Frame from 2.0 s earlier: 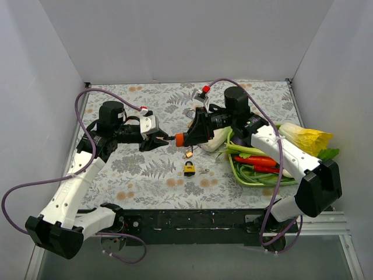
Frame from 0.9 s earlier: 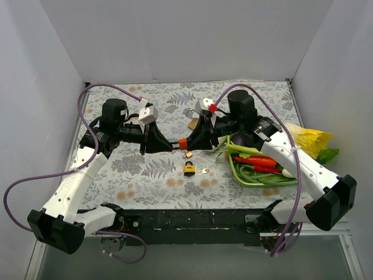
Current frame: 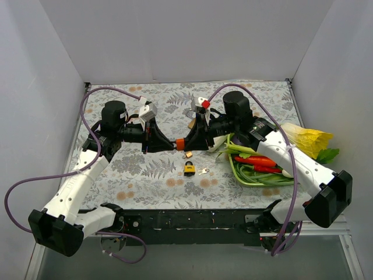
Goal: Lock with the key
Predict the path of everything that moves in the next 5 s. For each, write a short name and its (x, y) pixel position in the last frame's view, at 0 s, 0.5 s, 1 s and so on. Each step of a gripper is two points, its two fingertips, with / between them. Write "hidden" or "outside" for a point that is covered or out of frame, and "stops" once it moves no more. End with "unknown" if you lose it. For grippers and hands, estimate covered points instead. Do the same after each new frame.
orange padlock: (180, 144) (182, 150) (183, 151) (180, 141) (177, 130) (168, 120) (160, 116) (158, 117) (156, 118) (156, 119) (156, 121)
robot's left gripper: (176, 146)/(176, 148) (177, 150)/(177, 151) (177, 151)/(177, 152) (177, 149)/(177, 151) (165, 124)/(174, 137) (151, 111)/(159, 100) (155, 121)/(161, 108) (157, 120)/(160, 113) (156, 120)/(160, 111) (156, 119)/(159, 112) (155, 121)/(158, 114)
robot's right gripper: (181, 149)/(181, 144) (184, 156)/(184, 150) (187, 155)/(186, 142) (187, 154)/(186, 148) (182, 145)/(183, 141) (170, 122)/(173, 119) (164, 119)/(167, 116) (159, 122)/(162, 119) (158, 122)/(161, 120) (157, 123)/(160, 121) (164, 127)/(168, 123)

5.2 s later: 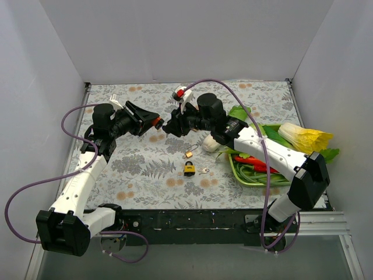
orange padlock: (156, 121) (155, 121) (150, 118) (139, 113) (138, 119) (139, 125) (144, 143) (149, 161) (153, 167) stops
black-headed keys: (166, 129) (165, 129) (168, 137) (174, 162) (170, 185) (174, 178) (174, 175) (173, 171) stops
robot's left gripper: (155, 121)/(158, 114) (155, 121)/(158, 115) (147, 115)/(150, 108) (137, 113)/(139, 106) (136, 120)/(139, 112) (138, 126)/(141, 119) (139, 144)/(145, 138) (146, 163)/(153, 159) (152, 167)/(160, 165) (151, 169)/(159, 167) (149, 169)/(161, 167)
robot's right gripper: (164, 128)/(167, 123) (164, 129)/(166, 127) (169, 136)/(170, 134) (173, 158)/(174, 157) (168, 183)/(169, 181) (172, 174)/(173, 173) (172, 170)/(172, 169) (169, 169)/(174, 164) (166, 162)/(173, 154) (174, 146)/(184, 139) (177, 148)/(187, 141)

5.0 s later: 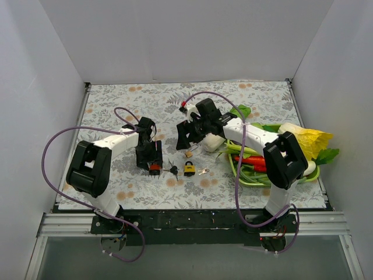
small brass padlock: (190, 152) (190, 152) hidden hidden (190, 152) (190, 152) hidden hidden (181, 106) (177, 110) (174, 117)
robot's left gripper: (148, 169)/(161, 167) (149, 153)/(165, 147) (142, 131)/(156, 123) (143, 130)/(156, 122) (143, 130)/(155, 121) (142, 131)/(154, 122) (141, 131)/(153, 122) (134, 128)/(147, 117) (128, 118)/(136, 108) (161, 123)/(170, 118) (171, 120)/(179, 117)
robot's right gripper: (177, 148)/(187, 141) (183, 151)/(193, 143) (187, 158)/(194, 151) (189, 159)/(190, 149) (192, 152)/(188, 143) (191, 157)/(186, 149) (190, 159)/(186, 154) (179, 141)/(177, 137) (173, 104)/(175, 102) (171, 105)/(174, 107) (169, 107)/(173, 108)

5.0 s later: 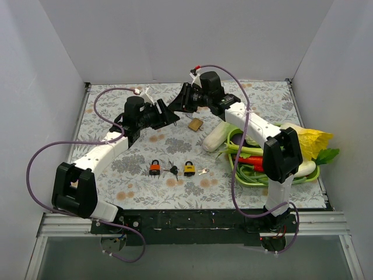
small brass padlock: (174, 117) (172, 117) (172, 117) (173, 118) (173, 118) (174, 119) (172, 120) (177, 131) (180, 140) (181, 144) (182, 145)
robot's left gripper: (172, 121)/(179, 118) (174, 121)/(178, 119) (172, 122)/(180, 118) (172, 124)/(178, 121) (175, 123)/(179, 121) (178, 122)/(179, 122) (175, 128)/(176, 128) (175, 138)/(176, 139) (177, 147)/(178, 148) (176, 150)/(176, 151) (180, 152)/(180, 153)
robot's right gripper: (169, 107)/(173, 109) (169, 108)/(172, 110) (168, 108)/(172, 110) (171, 109)/(174, 111) (169, 110)/(173, 111) (169, 111)/(173, 112) (183, 97)/(194, 100) (199, 124)/(202, 109) (189, 152)/(185, 135) (184, 153)/(181, 138) (182, 148)/(181, 143)

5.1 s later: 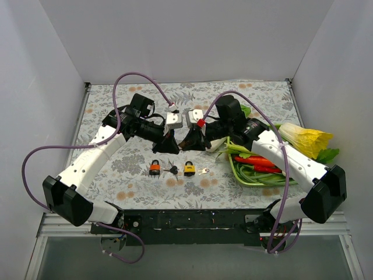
small brass padlock: (182, 145) (182, 141) (182, 136) (184, 137) (186, 141) (186, 141) (186, 143) (185, 144) stops
robot's left gripper: (180, 152)/(180, 153) (177, 142)/(179, 154) (175, 137)/(177, 145) (179, 139)/(179, 140) (181, 146)/(181, 147) (181, 146)/(181, 147) (181, 148)/(181, 149) (181, 148)/(181, 148) (182, 148)/(182, 149) (182, 151)/(182, 152) (183, 152)/(183, 152)
robot's right gripper: (182, 148)/(181, 144) (185, 143)/(185, 142) (184, 137)/(184, 136) (184, 139)/(184, 135) (193, 145)/(191, 136) (190, 145)/(189, 137) (187, 144)/(187, 143) (185, 143)/(185, 143) (185, 145)/(184, 144) (184, 147)/(184, 146) (183, 149)/(183, 148)

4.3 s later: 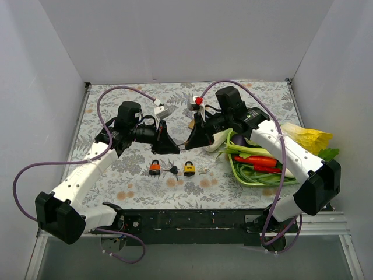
robot's left gripper: (181, 150)/(182, 151) (183, 152)/(183, 152) (184, 151)/(184, 151) (183, 152)/(183, 153) (180, 151)/(180, 152) (178, 149)/(179, 150) (179, 146)/(179, 147) (180, 148)/(180, 148) (181, 148)/(181, 149) (177, 147)/(178, 148) (174, 147)/(174, 148)
robot's right gripper: (184, 147)/(184, 146) (185, 148)/(185, 147) (182, 149)/(182, 148) (182, 150)/(182, 149) (184, 149)/(183, 148) (184, 148)/(184, 147) (182, 147)/(182, 146) (181, 147)/(181, 147) (180, 148)/(179, 147) (183, 155)/(181, 147) (188, 154)/(186, 142)

